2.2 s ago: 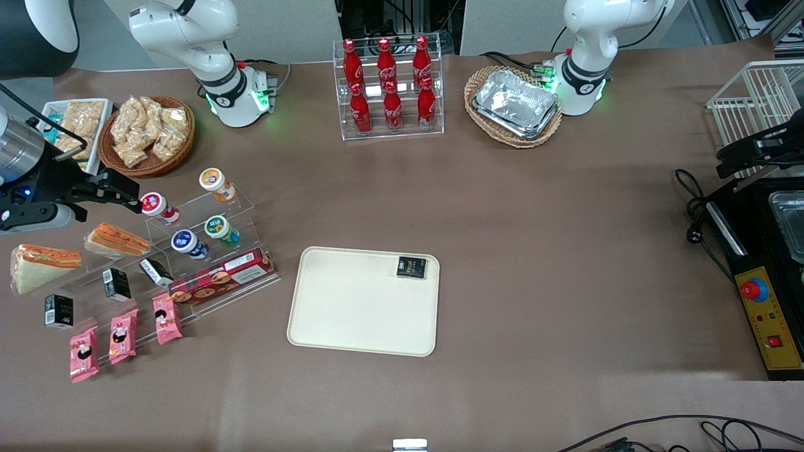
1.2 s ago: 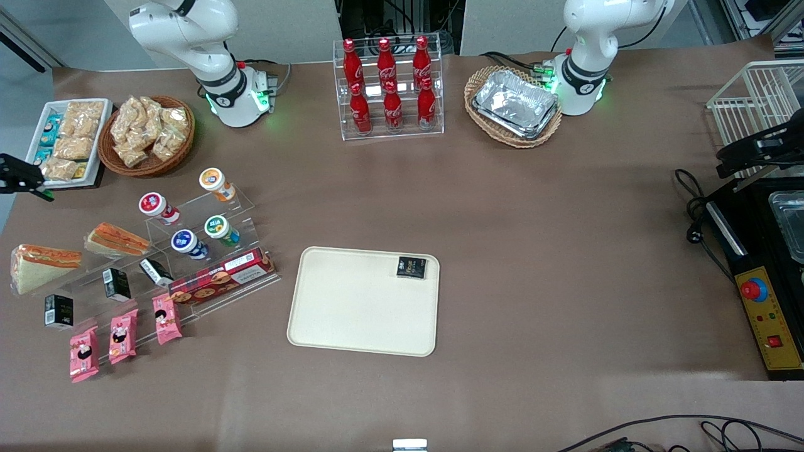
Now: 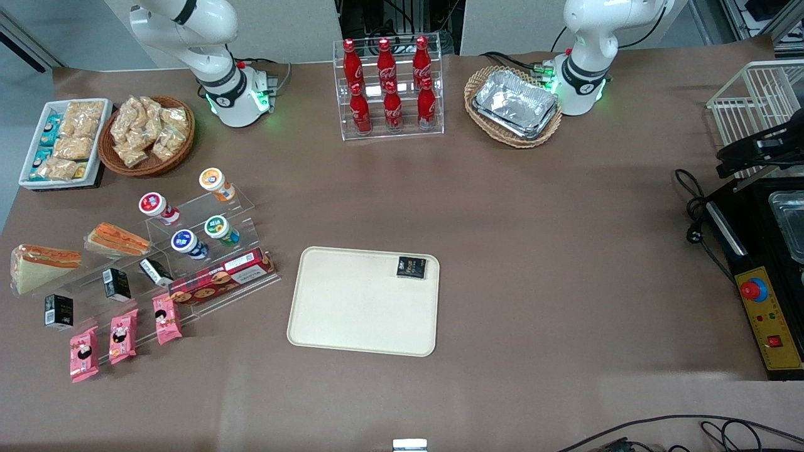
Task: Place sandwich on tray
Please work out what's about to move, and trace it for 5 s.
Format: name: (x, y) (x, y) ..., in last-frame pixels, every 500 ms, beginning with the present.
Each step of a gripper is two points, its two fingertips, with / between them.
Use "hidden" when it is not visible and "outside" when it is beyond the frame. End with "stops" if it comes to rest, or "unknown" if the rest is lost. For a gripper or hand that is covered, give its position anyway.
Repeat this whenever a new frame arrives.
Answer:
wrapped triangular sandwich: (43, 266) (43, 266) (43, 266) (43, 266) (43, 266) (43, 266) (43, 266) (39, 268) (18, 270) (49, 285) (158, 292)
black two-finger gripper: outside outside outside outside outside (34, 242)/(35, 274) (37, 248)/(42, 275) (32, 251)/(38, 275) outside (44, 271)/(40, 299) (149, 277)/(142, 302)

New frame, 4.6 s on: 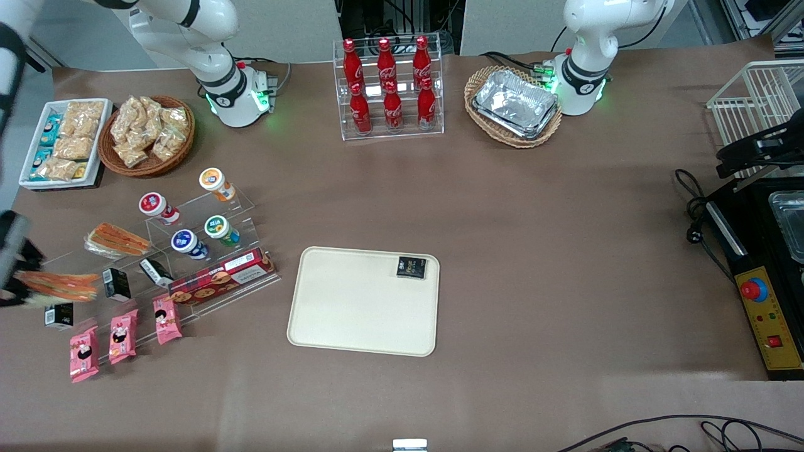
wrapped triangular sandwich: (57, 289) (181, 292) (269, 307) (314, 311) (342, 313) (348, 313) (354, 314) stops
black two-finger gripper: (44, 271)/(40, 299) (172, 278)/(165, 302) (273, 296)/(265, 317) (323, 301)/(316, 320) (349, 304)/(343, 321) (356, 304)/(349, 322) (363, 305)/(356, 323) (369, 305)/(362, 324) (368, 306)/(358, 328) (367, 306)/(354, 331) (353, 281)/(347, 304)

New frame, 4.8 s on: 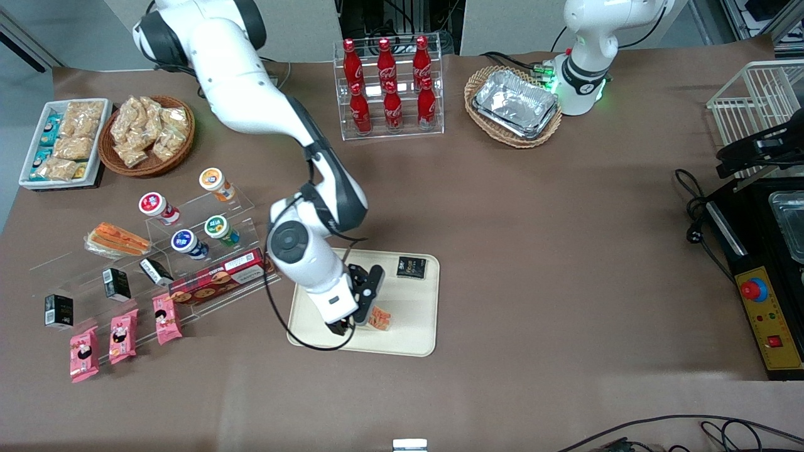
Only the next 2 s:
black two-finger gripper: (361, 303)/(345, 330) (340, 245)/(349, 259) (311, 214)/(318, 235) (239, 188)/(246, 209) (166, 181)/(172, 201)

